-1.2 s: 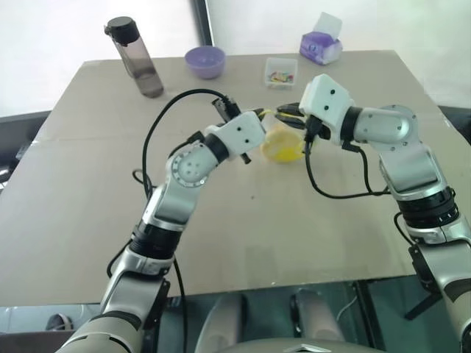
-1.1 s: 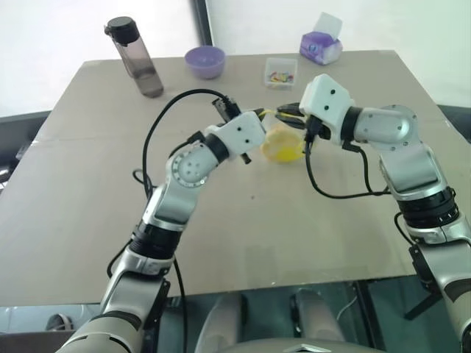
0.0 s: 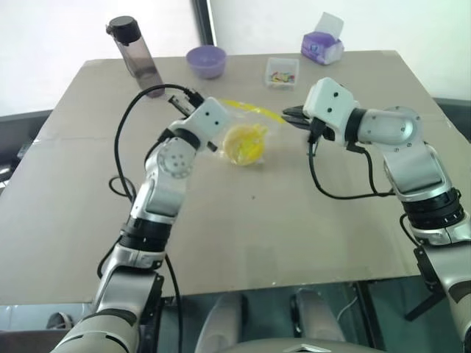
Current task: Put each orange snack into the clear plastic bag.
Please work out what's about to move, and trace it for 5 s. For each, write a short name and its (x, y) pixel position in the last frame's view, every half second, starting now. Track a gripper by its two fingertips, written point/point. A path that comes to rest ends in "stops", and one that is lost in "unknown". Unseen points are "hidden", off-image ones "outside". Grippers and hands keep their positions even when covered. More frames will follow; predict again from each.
clear plastic bag with yellow zipper: (241, 132) (252, 130) (261, 127) (265, 126) stops
round orange bun snack: (244, 144) (257, 139) (270, 133) (277, 130) (277, 130) (277, 131) (278, 131) (278, 131) (279, 131) (278, 132) (277, 135)
left gripper: (216, 101)/(219, 104) (232, 105)/(235, 108) (242, 110)/(245, 113) (248, 112)/(251, 116) (250, 111)/(252, 115) (251, 110)/(254, 114) (252, 110)/(254, 114) (252, 110)/(254, 114) (253, 112)/(255, 116) (248, 112)/(250, 116) (237, 110)/(240, 114)
right gripper: (283, 111)/(281, 116) (286, 112)/(285, 117) (290, 112)/(289, 118) (285, 115)/(283, 122) (285, 112)/(281, 124) (285, 108)/(279, 126) (284, 112)/(280, 123) stops

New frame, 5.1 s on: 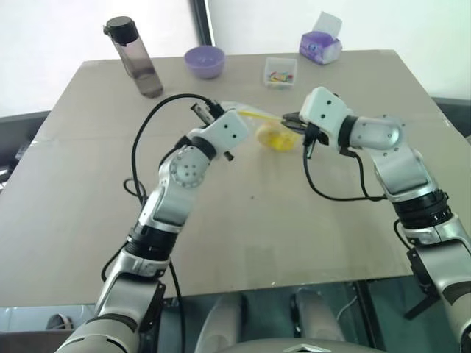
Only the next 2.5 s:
clear plastic bag with yellow zipper: (265, 128) (266, 127) (266, 127) (271, 142) (278, 160) (281, 168)
round orange bun snack: (277, 135) (277, 134) (277, 133) (283, 142) (290, 154) (294, 160)
left gripper: (235, 110)/(238, 113) (234, 110)/(237, 114) (233, 112)/(236, 115) (236, 132)/(244, 140) (240, 157)/(254, 171) (237, 171)/(253, 187)
right gripper: (283, 116)/(281, 122) (299, 118)/(298, 124) (309, 120)/(307, 125) (316, 139)/(312, 150) (323, 163)/(316, 181) (336, 179)/(327, 199)

